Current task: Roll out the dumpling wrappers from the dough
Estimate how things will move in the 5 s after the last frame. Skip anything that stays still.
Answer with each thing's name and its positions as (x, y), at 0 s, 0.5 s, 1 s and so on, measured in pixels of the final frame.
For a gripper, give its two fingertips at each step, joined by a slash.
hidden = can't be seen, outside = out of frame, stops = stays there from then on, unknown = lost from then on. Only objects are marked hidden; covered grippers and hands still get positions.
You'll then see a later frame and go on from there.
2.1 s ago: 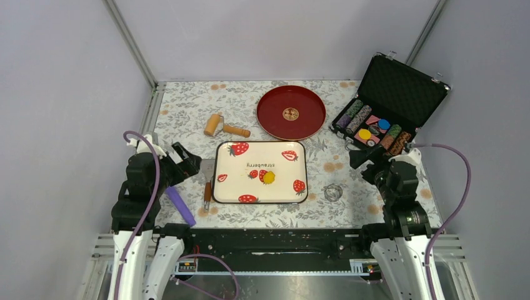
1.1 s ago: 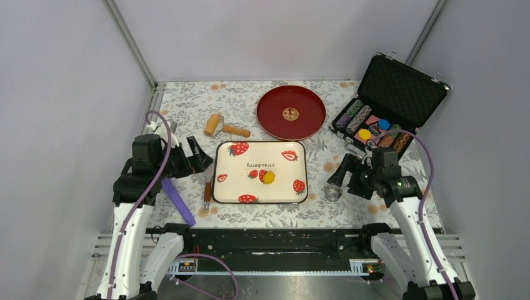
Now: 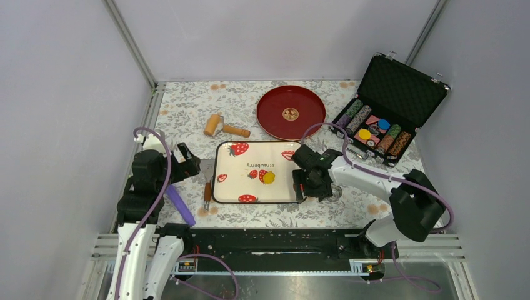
strawberry print tray: (260, 172) (260, 172) (260, 172) (260, 172) (260, 172) (260, 172) (259, 172) (264, 174) (278, 182) stops
yellow dough: (269, 177) (269, 177) (269, 177) (269, 177) (269, 177) (269, 177) (268, 177) (273, 180) (287, 189) stops
metal ring cutter: (333, 192) (334, 192) (349, 189) (368, 186) stops
robot's left gripper: (174, 166)/(198, 158) (173, 166)/(198, 158) (173, 165)/(197, 158) (172, 165)/(197, 157) (172, 165)/(197, 157) (172, 165)/(197, 157) (173, 166)/(197, 158) (173, 166)/(197, 158) (176, 165)/(200, 158) (204, 174)/(222, 168) (225, 195)/(241, 187)
robot's right gripper: (300, 201)/(319, 199) (310, 201)/(325, 199) (324, 196)/(340, 196) (339, 186)/(357, 191) (328, 178)/(343, 184) (306, 179)/(314, 182) (302, 180)/(305, 181) (309, 184)/(311, 184) (319, 191)/(334, 193) (314, 197)/(335, 203) (307, 199)/(327, 207)

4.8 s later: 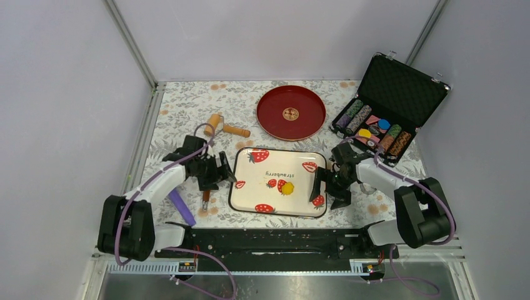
strawberry print tray: (278, 182) (282, 182) (288, 187) stops
yellow dough: (287, 189) (291, 188) (297, 192) stops
robot's left gripper: (219, 188)/(236, 180) (234, 193)/(249, 186) (241, 207)/(256, 203) (240, 208)/(259, 203) (231, 206)/(253, 201) (223, 182)/(245, 176) (219, 143)/(239, 135) (222, 129)/(238, 127) (215, 130)/(230, 128) (214, 137)/(228, 134) (220, 149)/(222, 149)
robot's right gripper: (310, 200)/(330, 207) (306, 197)/(326, 205) (315, 197)/(337, 202) (317, 201)/(339, 207) (321, 202)/(343, 210) (322, 193)/(344, 199) (319, 198)/(341, 205) (317, 198)/(338, 205) stops

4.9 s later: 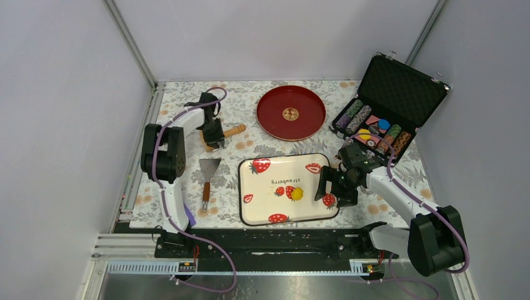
wooden dough roller: (220, 136) (220, 142) (224, 139) (236, 158) (256, 183) (262, 189) (268, 194) (271, 196) (271, 196) (272, 197) (283, 193)
robot's left gripper: (219, 148)/(223, 147) (221, 153)/(222, 153) (223, 153)/(223, 153) (232, 173)/(232, 173) (249, 197)/(250, 197) (259, 208)/(260, 209) (261, 211)/(261, 211) (261, 211)/(262, 211) (261, 211)/(262, 211) (256, 206)/(279, 210) (246, 188)/(263, 184)
robot's right gripper: (315, 199)/(336, 205) (316, 197)/(337, 203) (312, 189)/(333, 195) (306, 183)/(322, 191) (291, 181)/(304, 189) (281, 186)/(291, 193) (272, 194)/(282, 199) (267, 192)/(276, 197) (269, 195)/(274, 198) (271, 198)/(276, 200) (280, 197)/(286, 199)

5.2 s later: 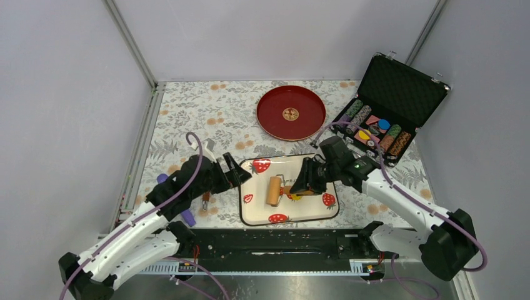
wooden dough roller: (288, 191) (304, 186) (308, 186) (314, 184) (316, 182) (312, 180) (310, 180) (309, 182) stops
robot's left gripper: (232, 182)/(251, 175) (230, 192)/(243, 186) (238, 196)/(246, 192) (241, 195)/(245, 193) stops
robot's right gripper: (290, 191)/(296, 193) (307, 187)/(313, 189) (311, 186)/(318, 188) (317, 186)/(324, 187) (318, 180)/(326, 181) (312, 179)/(320, 178) (309, 179)/(317, 178) (307, 181)/(315, 180) (308, 184)/(315, 183) stops

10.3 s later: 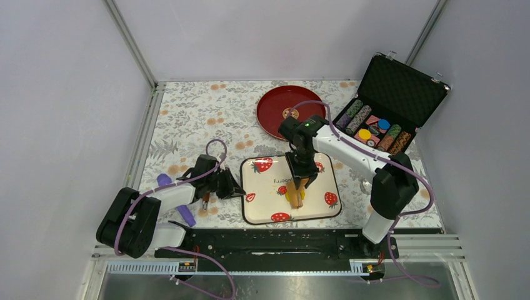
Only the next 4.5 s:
wooden dough roller: (297, 186) (296, 187) (294, 188) (293, 188) (292, 189) (289, 191) (285, 187) (280, 178) (275, 170) (292, 180)
robot's right gripper: (297, 191)/(304, 189) (295, 191)/(302, 190) (294, 192)/(301, 190) (292, 193)/(299, 191) (290, 194)/(298, 192) (288, 195)/(296, 194) (272, 203)/(279, 203) (261, 196)/(268, 195) (275, 179)/(282, 179) (299, 192)/(306, 191)

